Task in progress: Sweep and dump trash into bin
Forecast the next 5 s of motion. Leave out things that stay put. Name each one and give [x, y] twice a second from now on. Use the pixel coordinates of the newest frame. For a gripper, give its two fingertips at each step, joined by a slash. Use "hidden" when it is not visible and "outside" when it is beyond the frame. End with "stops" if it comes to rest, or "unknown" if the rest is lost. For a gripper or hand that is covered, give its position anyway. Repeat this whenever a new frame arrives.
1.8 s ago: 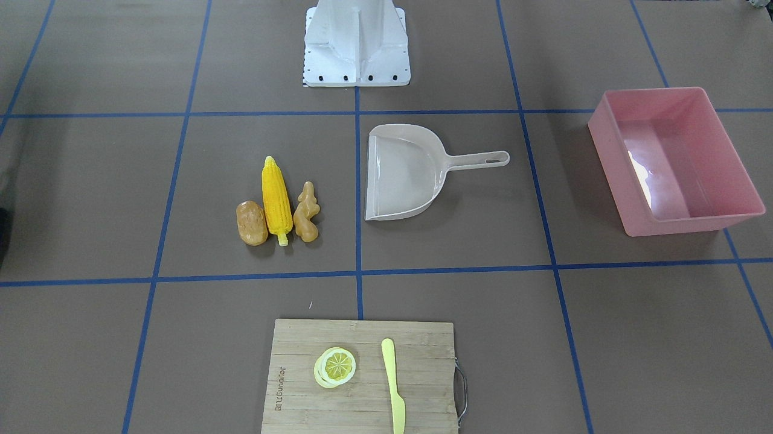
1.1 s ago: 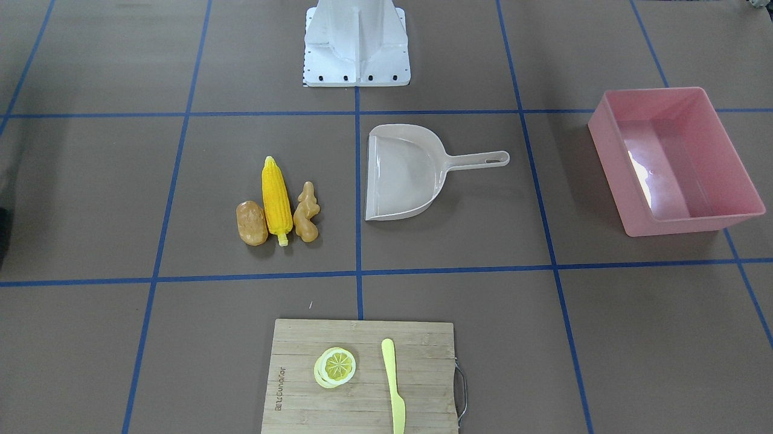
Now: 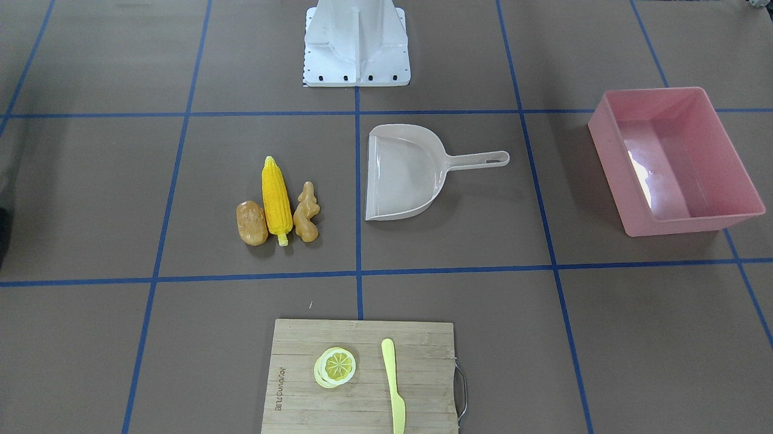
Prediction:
white brush with black bristles: [1, 229] [1, 229] [1, 229] [1, 229] [2, 229] [2, 229] hidden hidden hidden hidden [29, 213]
robot's left gripper: outside outside outside outside outside outside/[758, 164] [714, 183]/[660, 163] [600, 178]/[560, 149] [528, 166]/[504, 131] [501, 174]/[485, 139] [480, 172]/[469, 137]
robot's right gripper: outside outside outside outside [2, 161]/outside outside outside outside outside [3, 162]/outside [38, 157]/[28, 160]

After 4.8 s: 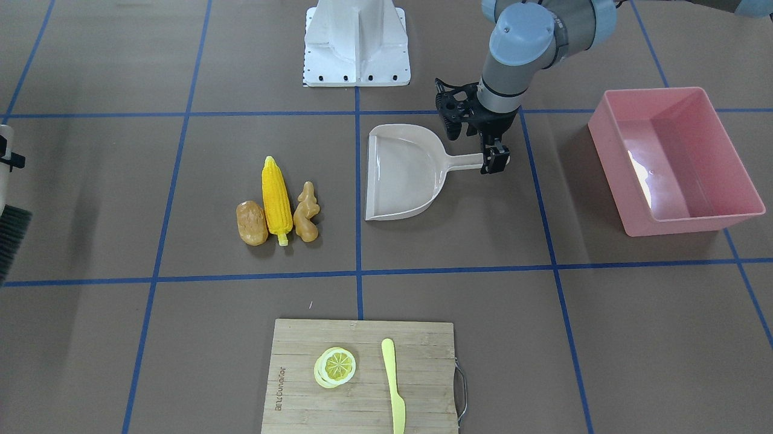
beige dustpan: [413, 171] [413, 171] [413, 171] [412, 179] [402, 187] [388, 194] [375, 199] [365, 198] stops
white brush with black bristles: [4, 218] [65, 207] [126, 195] [178, 199] [201, 204] [213, 208] [229, 210] [257, 205] [287, 198] [317, 191] [312, 194]
yellow corn cob: [277, 200] [277, 200] [277, 200] [277, 200] [277, 200] [277, 200] [279, 199] [291, 193] [308, 185] [324, 177] [332, 174]
ginger root: [307, 213] [307, 213] [307, 213] [307, 213] [307, 213] [307, 213] [310, 209] [323, 193] [336, 182] [348, 170] [353, 164]
brown potato: [251, 223] [251, 223] [251, 223] [251, 223] [251, 223] [251, 223] [258, 223] [284, 224] [315, 221] [346, 219] [362, 218]
robot's left gripper: [485, 172]/[472, 137] [482, 178]/[470, 144] [483, 185]/[472, 152] [482, 181]/[474, 160] [482, 172]/[477, 159] [458, 175]/[454, 161] [441, 178]/[437, 165] [430, 184]/[427, 171] stops
robot's right gripper: [25, 163]/[14, 167] [68, 142]/[59, 145] [143, 134]/[133, 138] [206, 143]/[196, 146] [221, 154]/[211, 157] [225, 155]/[216, 158] [238, 155]/[228, 158] [265, 149]/[256, 152] [306, 140]/[296, 144] [331, 133]/[322, 137] [337, 133]/[327, 137]

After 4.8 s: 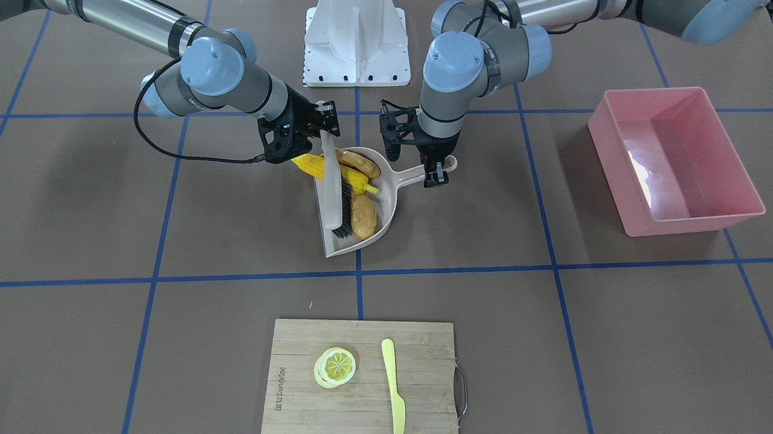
beige dustpan: [361, 198] [359, 199] [357, 199] [353, 200] [346, 201] [337, 197] [350, 188] [369, 177] [390, 164] [446, 138] [505, 126]
white brush with black bristles: [335, 187] [282, 204] [230, 222] [169, 239] [86, 256] [42, 238] [33, 233] [32, 232] [31, 230] [33, 229] [40, 227]
yellow corn cob: [333, 172] [329, 175] [325, 179] [319, 181] [311, 183] [300, 177] [309, 166] [323, 153] [340, 139] [389, 116] [446, 106]
ginger root: [355, 163] [350, 165] [345, 167] [339, 169] [331, 170] [320, 164] [330, 153] [346, 141] [364, 127] [410, 100] [461, 87]
brown potato: [364, 217] [359, 218] [355, 220] [350, 221] [345, 222] [336, 218] [355, 208] [380, 197] [407, 185] [466, 154] [533, 137]
robot's left gripper: [428, 186]/[425, 173] [427, 187]/[423, 174] [424, 189]/[421, 176] [417, 189]/[414, 176] [410, 187]/[406, 174] [401, 183]/[397, 170] [399, 176]/[394, 163] [407, 171]/[401, 159] [465, 150]/[455, 138] [520, 112]/[507, 100] [576, 90]/[559, 80]
robot's right gripper: [339, 132]/[329, 135] [330, 135]/[320, 138] [290, 147]/[278, 149] [197, 179]/[185, 182] [115, 195]/[102, 199] [65, 179]/[52, 181] [45, 175]/[31, 176] [48, 176]/[34, 177] [52, 176]/[38, 177] [53, 176]/[39, 177] [61, 175]/[29, 177]

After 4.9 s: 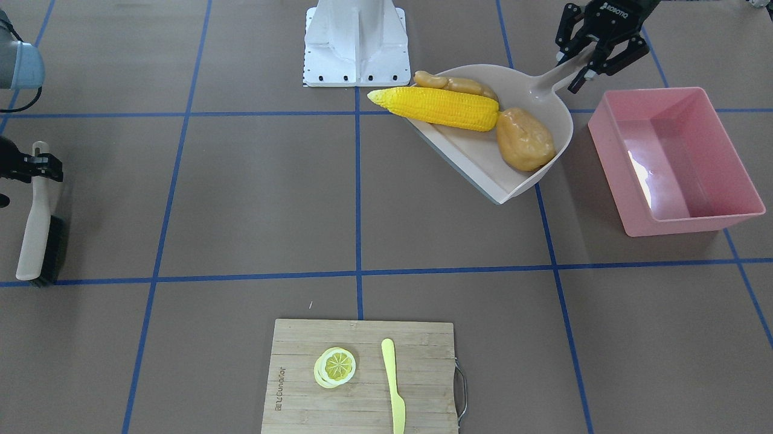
beige dustpan: [498, 128] [546, 116] [594, 109] [641, 104] [665, 95] [678, 84] [682, 77] [676, 71] [670, 65] stops
yellow corn cob: [438, 107] [490, 97] [540, 90] [589, 86] [615, 79] [633, 71] [642, 69] [644, 71] [646, 73] [661, 109] [679, 154]
ginger root: [454, 89] [501, 77] [548, 69] [594, 64] [620, 58] [637, 50] [644, 48] [642, 50] [639, 51] [645, 60] [652, 69]
brown potato: [525, 139] [578, 126] [625, 117] [667, 110] [688, 100] [702, 88] [705, 82] [698, 81] [692, 81] [694, 83] [698, 87]
robot's left gripper: [568, 93]/[552, 83] [614, 82]/[596, 73] [651, 80]/[634, 71] [684, 76]/[667, 68] [709, 66]/[692, 58] [720, 47]/[704, 39] [724, 33]/[709, 25] [719, 27]/[705, 20] [710, 18]/[698, 10] stops
robot's right gripper: [59, 175]/[32, 177] [67, 175]/[20, 178] [20, 190]/outside outside outside outside stops

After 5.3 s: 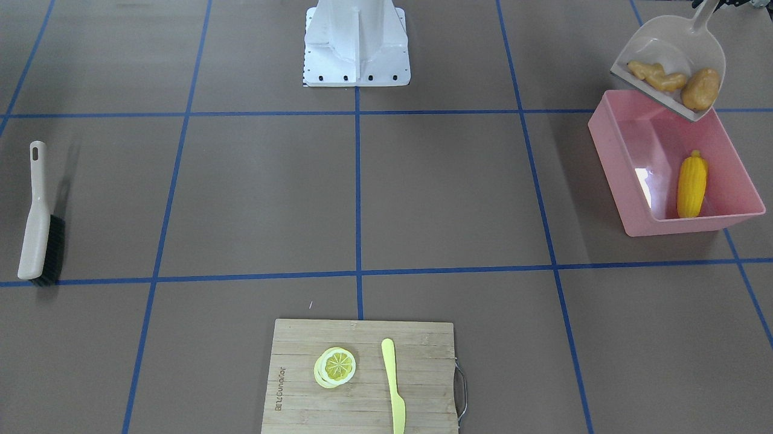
beige dustpan: [673, 63] [673, 69] [673, 75] [673, 82] [670, 77] [667, 71] [664, 65] [663, 55] [673, 62] [690, 72] [680, 87]
ginger root: [657, 76] [658, 84] [659, 93] [659, 101] [656, 99] [653, 97] [648, 105] [637, 138] stops
brown potato: [700, 89] [702, 95] [704, 100] [705, 106] [695, 120] [685, 133] [678, 143] hidden hidden hidden hidden
robot's left gripper: [705, 16]/[694, 8] [704, 18]/[693, 11] [702, 22]/[690, 15] [702, 25]/[690, 19] [701, 23]/[689, 18] [696, 11]/[683, 7] outside outside outside [707, 4]/[693, 1] [726, 25]/[709, 20]

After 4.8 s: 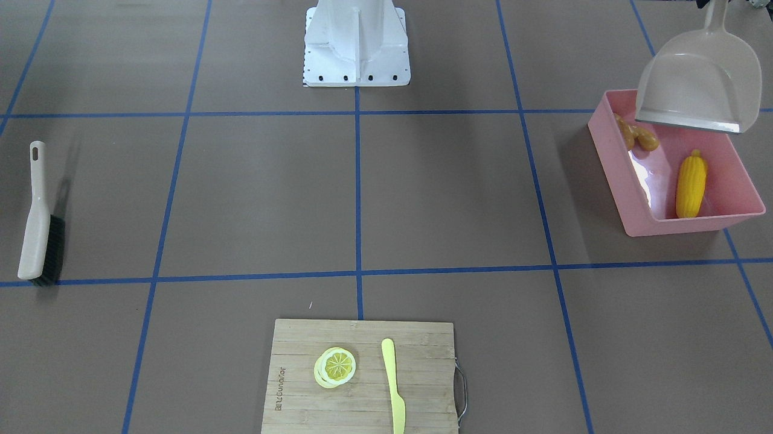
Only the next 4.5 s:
beige dustpan: [699, 78] [652, 98] [605, 118] [559, 137] [521, 152] [483, 167] [468, 165] [459, 158] stops
robot's left gripper: [722, 16]/[706, 13] [729, 39]/[710, 33] [705, 78]/[689, 69] [632, 119]/[623, 106] [585, 161]/[579, 148] [547, 166]/[544, 153] [537, 168]/[534, 156] [521, 156]/[518, 144] [519, 152]/[516, 139] [518, 152]/[516, 137]

